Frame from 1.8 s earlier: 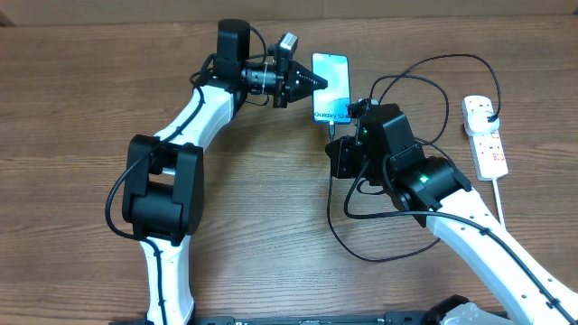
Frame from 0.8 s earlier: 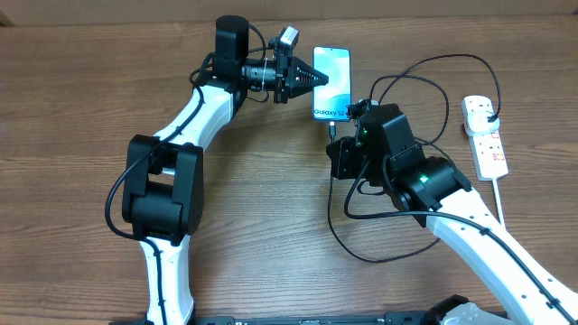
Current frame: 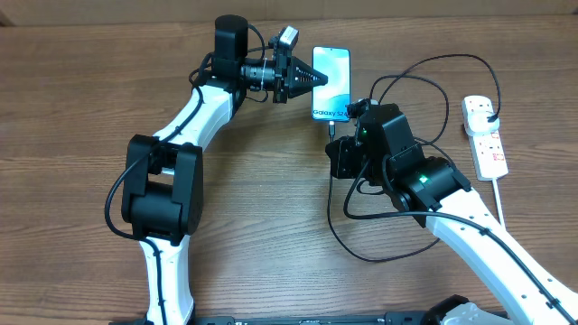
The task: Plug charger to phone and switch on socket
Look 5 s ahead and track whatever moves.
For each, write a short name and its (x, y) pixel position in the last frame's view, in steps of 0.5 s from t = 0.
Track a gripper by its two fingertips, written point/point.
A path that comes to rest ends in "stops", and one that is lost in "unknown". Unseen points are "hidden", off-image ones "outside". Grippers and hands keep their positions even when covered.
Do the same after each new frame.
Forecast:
blue-screen smartphone: (331, 84) (331, 84) (331, 84) (331, 84) (331, 84) (330, 83) (330, 82) (330, 82) (328, 80) (334, 85) (371, 106)
robot's left gripper: (327, 80)/(327, 80) (327, 80)/(327, 80) (327, 80)/(327, 80) (327, 80)/(327, 80) (327, 80)/(327, 80) (325, 79)/(325, 79) (325, 78)/(325, 78) (326, 78)/(326, 78) (325, 79)/(325, 79) (331, 84)/(331, 83) (367, 103)/(367, 103)
robot's right gripper: (331, 148)/(331, 148) (331, 148)/(331, 148) (331, 148)/(331, 148) (331, 148)/(331, 148) (331, 147)/(331, 147) (329, 140)/(334, 140) (328, 143)/(341, 143) (328, 136)/(331, 136) (327, 134)/(327, 134) (324, 131)/(332, 131) (363, 123)/(401, 123)

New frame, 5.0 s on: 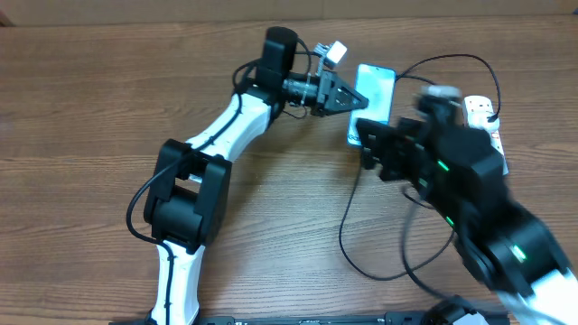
blue-screen smartphone: (371, 106) (332, 142) (323, 149) (320, 152) (320, 161) stops
robot's left gripper: (367, 103)/(367, 103) (327, 145)/(327, 145) (319, 145)/(321, 145) (313, 151)/(318, 150) (303, 158)/(318, 155) (290, 160)/(317, 154) (193, 124)/(243, 116) (125, 193)/(183, 177) (119, 200)/(177, 182) (78, 232)/(137, 204) (77, 234)/(136, 205)
robot's right gripper: (363, 123)/(401, 123) (407, 128)/(451, 134) (388, 124)/(432, 132) (388, 124)/(431, 132) (387, 124)/(430, 132) (383, 128)/(434, 138) (459, 138)/(459, 138) (527, 136)/(527, 136) (513, 135)/(513, 135) (510, 131)/(510, 131) (499, 134)/(499, 134)

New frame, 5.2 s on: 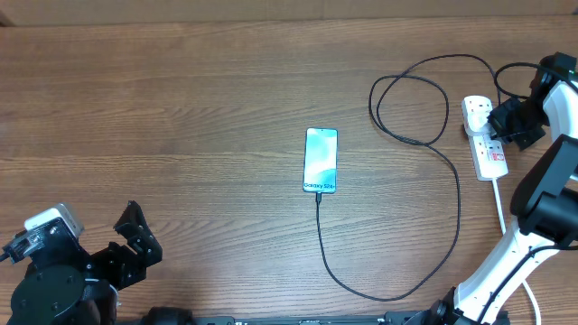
robot's left gripper: (77, 234)/(136, 205) (76, 235)/(135, 206) (61, 257)/(120, 226) outside/(98, 289) outside/(112, 323) outside (92, 215)/(133, 194) (140, 195)/(183, 186) (140, 194)/(188, 188) (141, 194)/(189, 189) (159, 190)/(206, 191)
robot's right gripper: (494, 136)/(494, 136) (498, 131)/(498, 131) outside outside outside outside outside outside outside outside outside

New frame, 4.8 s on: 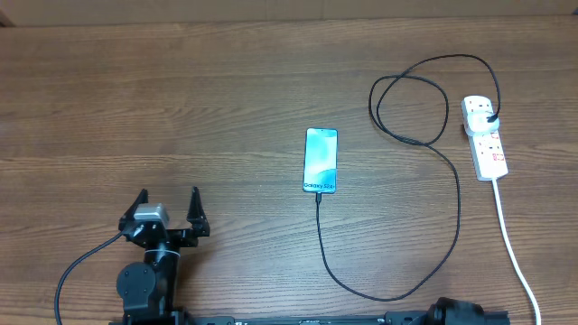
robot's left gripper: (148, 192)/(195, 189) (162, 190)/(209, 192) (161, 190)/(208, 192) (157, 190)/(205, 192) stops
robot's right gripper: outside outside outside outside outside outside (442, 215)/(504, 191) (433, 179)/(484, 172) (422, 177)/(470, 171) (414, 182)/(459, 179) (413, 183)/(460, 178)

